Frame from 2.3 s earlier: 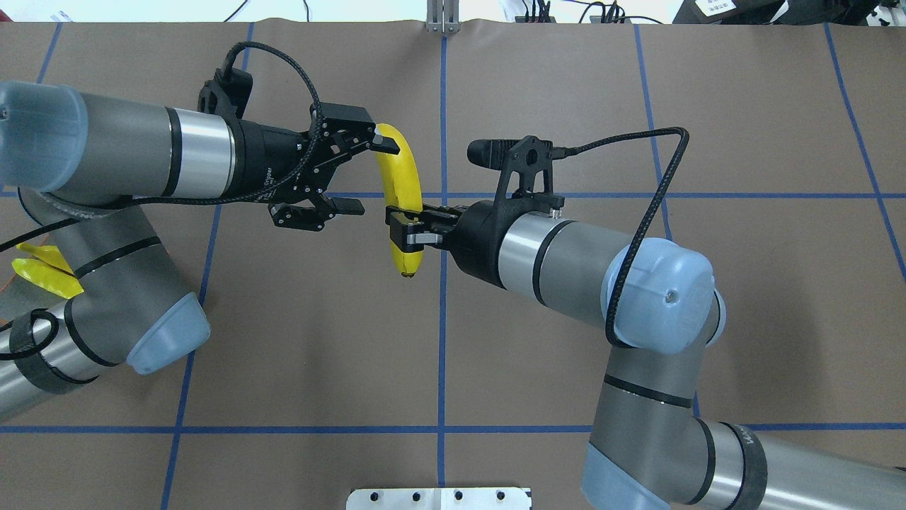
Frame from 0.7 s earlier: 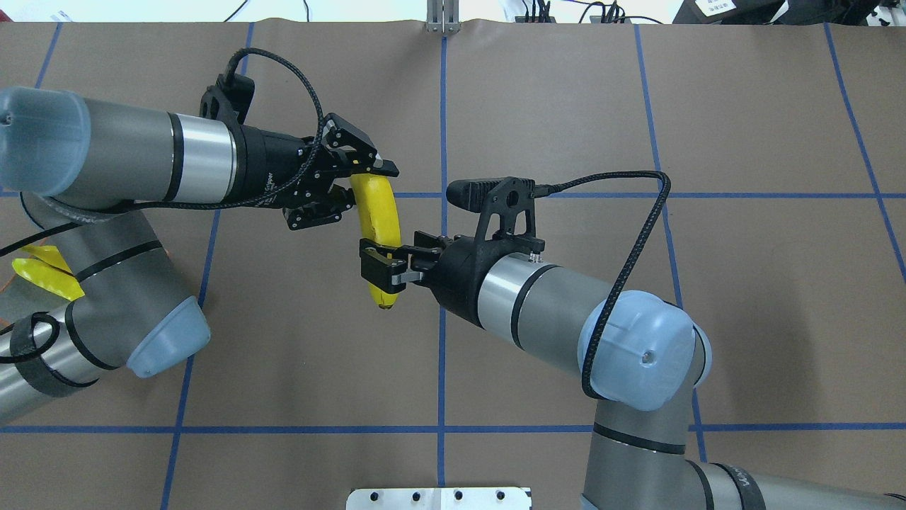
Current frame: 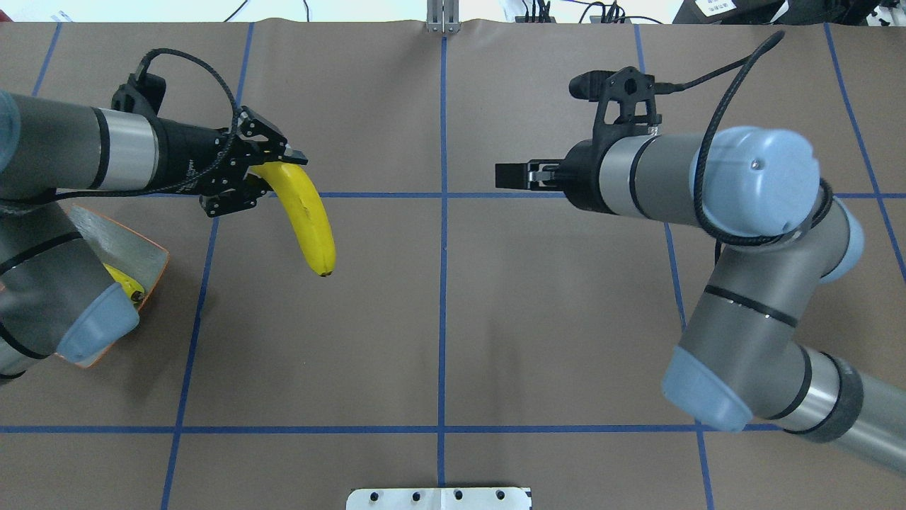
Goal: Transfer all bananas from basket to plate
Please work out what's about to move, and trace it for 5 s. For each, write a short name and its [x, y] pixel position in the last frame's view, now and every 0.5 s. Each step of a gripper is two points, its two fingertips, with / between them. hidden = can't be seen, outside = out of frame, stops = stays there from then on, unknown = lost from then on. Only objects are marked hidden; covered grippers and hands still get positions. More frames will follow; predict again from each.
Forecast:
yellow banana: [302, 213] [228, 224] [163, 241] [110, 256] stops
robot's left gripper: [292, 183]/[305, 159] [169, 191]/[180, 167] [101, 231]/[111, 207] [89, 243]/[100, 220] [82, 251]/[95, 223] [65, 258]/[91, 208] [58, 222]/[85, 168] [91, 172]/[121, 118] [132, 180]/[162, 130] [143, 190]/[173, 142] [143, 189]/[173, 141]
robot's right gripper: [500, 174]/[557, 172] [621, 146]/[676, 139] [710, 135]/[763, 120] [741, 130]/[793, 113] [748, 123]/[801, 106] [752, 120]/[805, 103] [814, 111]/[865, 93] outside outside outside outside

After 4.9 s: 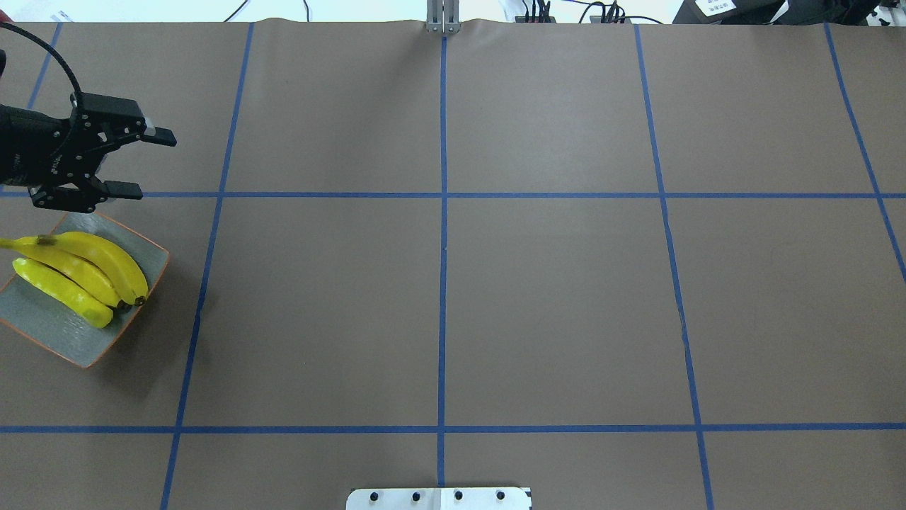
yellow banana: hidden hidden hidden hidden hidden hidden hidden hidden hidden [808, 61] [645, 96]
robot's left gripper: [143, 190]/[173, 142] [143, 189]/[173, 141] [142, 189]/[173, 141] [143, 188]/[173, 140] [144, 183]/[174, 135] [143, 183]/[173, 134] [140, 185]/[170, 137] [140, 188]/[170, 140] [165, 191]/[196, 145] [188, 186]/[220, 139] [213, 169]/[245, 121]
robot's right gripper: outside outside outside outside outside outside outside outside outside [866, 69]/[884, 70] [604, 92]/[624, 95]

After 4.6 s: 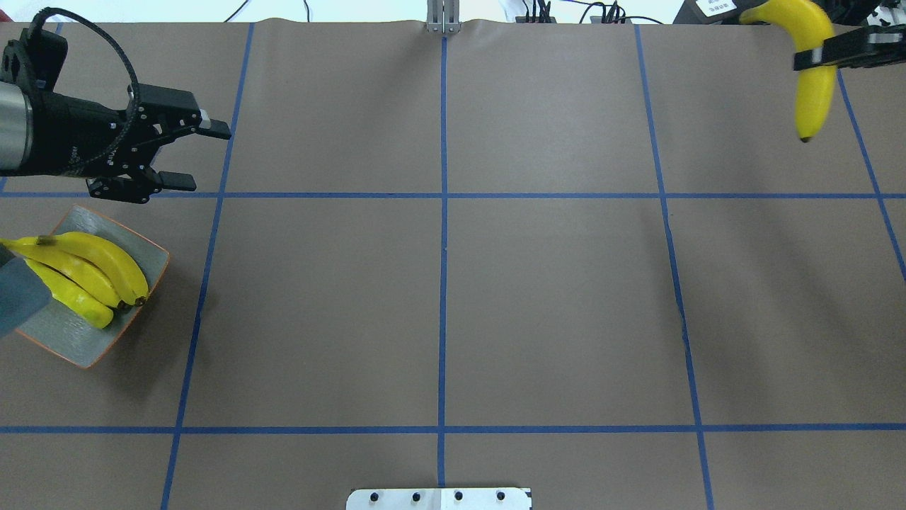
yellow banana: [808, 61] [581, 110] [444, 152] [369, 170] [346, 187] [342, 194] [342, 198] [322, 198] [233, 209] [139, 231] [65, 244]
robot's left gripper: [195, 181]/[227, 134] [219, 165]/[251, 117] [259, 157]/[289, 100] [296, 160]/[328, 102] [323, 173]/[356, 117] [333, 174]/[362, 126] [348, 166]/[362, 140] [317, 157]/[330, 131] [203, 166]/[216, 144] [134, 199]/[153, 187] [80, 213]/[102, 212]
robot's right gripper: [786, 64]/[804, 65] [549, 111]/[570, 116] [422, 153]/[447, 157] [347, 171]/[376, 175] [326, 189]/[356, 192] [322, 191]/[354, 194] [315, 191]/[371, 196] [368, 152]/[435, 162] [522, 112]/[580, 120] [633, 114]/[687, 110] [685, 123]/[737, 114]

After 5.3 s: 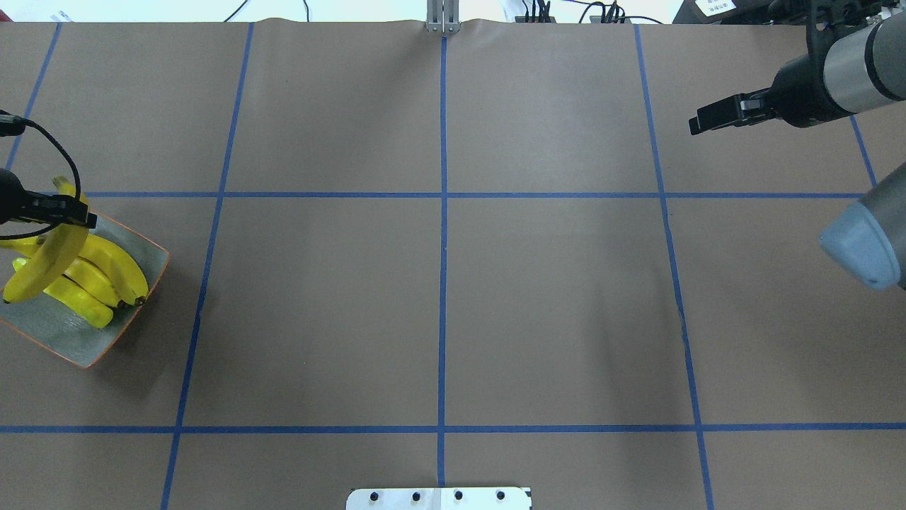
yellow banana: [54, 249] [74, 273] stops
robot's left gripper: [71, 221]/[94, 222] [71, 227]/[98, 228] [69, 231]/[99, 232] [25, 207]/[77, 213] outside outside outside outside outside stops
robot's right gripper: [691, 128]/[744, 119] [695, 127]/[748, 118] [697, 126]/[750, 118] [735, 117]/[788, 109] [856, 117]/outside outside outside outside outside outside outside

